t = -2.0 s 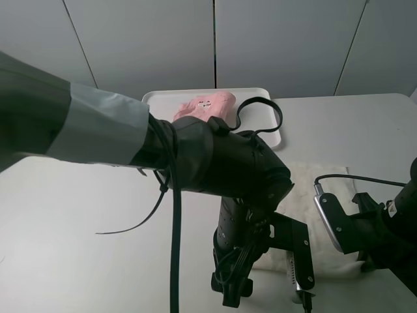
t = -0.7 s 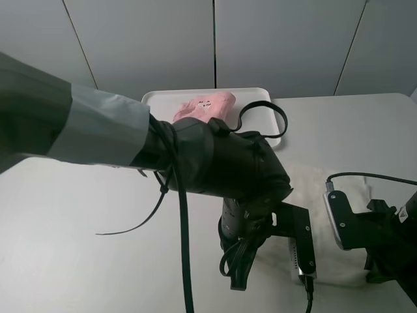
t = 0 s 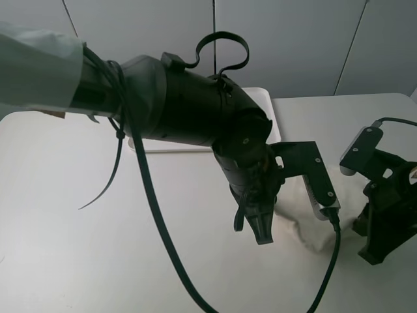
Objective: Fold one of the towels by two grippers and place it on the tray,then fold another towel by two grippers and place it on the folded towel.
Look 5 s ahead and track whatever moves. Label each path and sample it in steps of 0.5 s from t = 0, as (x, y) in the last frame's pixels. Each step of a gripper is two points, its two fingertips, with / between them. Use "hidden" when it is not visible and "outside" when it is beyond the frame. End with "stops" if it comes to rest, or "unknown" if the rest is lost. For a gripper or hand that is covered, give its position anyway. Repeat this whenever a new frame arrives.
cream towel: (319, 205) (312, 189) (314, 186) (315, 177) (314, 181) stops
left gripper: (271, 206)/(274, 203) (249, 175)/(252, 173) (253, 158)/(257, 157) (251, 150)/(256, 149) (238, 151)/(258, 158) (226, 146)/(261, 165) (221, 146)/(256, 162) (219, 156)/(252, 171) (218, 166)/(253, 179) stops
right gripper: (354, 226)/(357, 231) (350, 188)/(354, 191) (364, 167)/(368, 170) (361, 155)/(365, 157) (342, 159)/(373, 163) (342, 168)/(389, 166) (350, 173)/(405, 174) (363, 176)/(416, 174) (362, 174)/(416, 171) (362, 177)/(416, 176) (361, 182)/(416, 180)

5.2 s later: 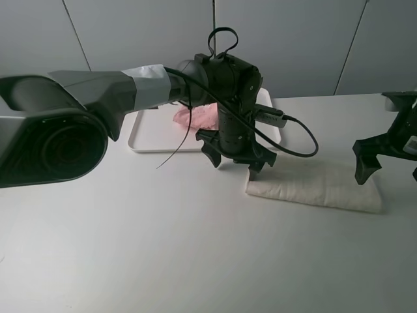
right gripper: (360, 185)/(416, 182) (358, 187)/(411, 190) (350, 191)/(395, 195) (350, 191)/(392, 195) (350, 190)/(389, 195) (350, 189)/(387, 193) (352, 189)/(383, 192) (355, 189)/(378, 191) (354, 190)/(374, 190) (354, 190)/(366, 187) (358, 191)/(366, 187)

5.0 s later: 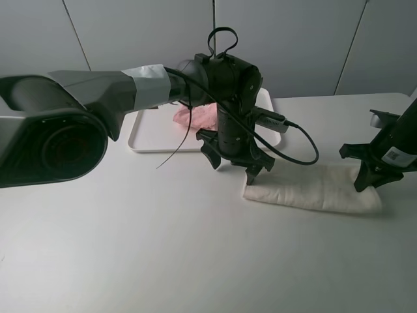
cream towel: (311, 185) (301, 178) (292, 175) (281, 173) (274, 172) (272, 172) (271, 173) (270, 174) (270, 174) (269, 172) (266, 167)
left gripper: (215, 169)/(248, 185) (215, 170)/(248, 185) (215, 170)/(247, 185) (213, 171)/(246, 186) (211, 164)/(245, 177) (216, 135)/(250, 143) (215, 122)/(250, 126) (214, 114)/(248, 117) (212, 114)/(246, 116) (214, 114)/(248, 116) (219, 112)/(252, 113)
right gripper: (358, 191)/(366, 187) (329, 157)/(334, 159) (313, 150)/(317, 154) (290, 151)/(293, 156) (274, 153)/(277, 157) (274, 154)/(276, 158) (264, 147)/(271, 157) (266, 144)/(279, 160) (290, 155)/(310, 174) (280, 167)/(300, 181) (277, 163)/(288, 172)

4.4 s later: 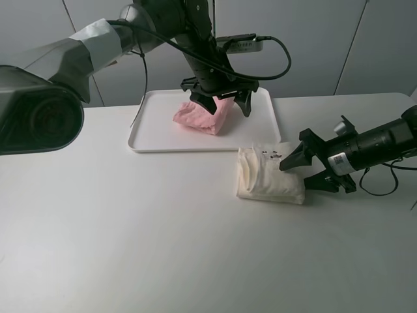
cream towel: (270, 174) (267, 168) (263, 162) (278, 114) (258, 84) (203, 49) (193, 75) (201, 98) (203, 101) stops
left gripper: (213, 114)/(247, 117) (218, 112)/(251, 113) (222, 110)/(255, 110) (190, 91)/(224, 95) (129, 100)/(164, 105) (110, 112)/(146, 118) (109, 115)/(145, 120) (110, 113)/(146, 118) (110, 117)/(145, 122) (84, 140)/(122, 144) outside
right gripper: (280, 168)/(303, 184) (278, 164)/(291, 175) (276, 161)/(279, 166) (288, 110)/(292, 114) (268, 77)/(272, 82) (214, 43)/(217, 48) (203, 71)/(206, 75) (198, 82)/(220, 101) (248, 50)/(281, 64) (315, 67)/(364, 65) outside

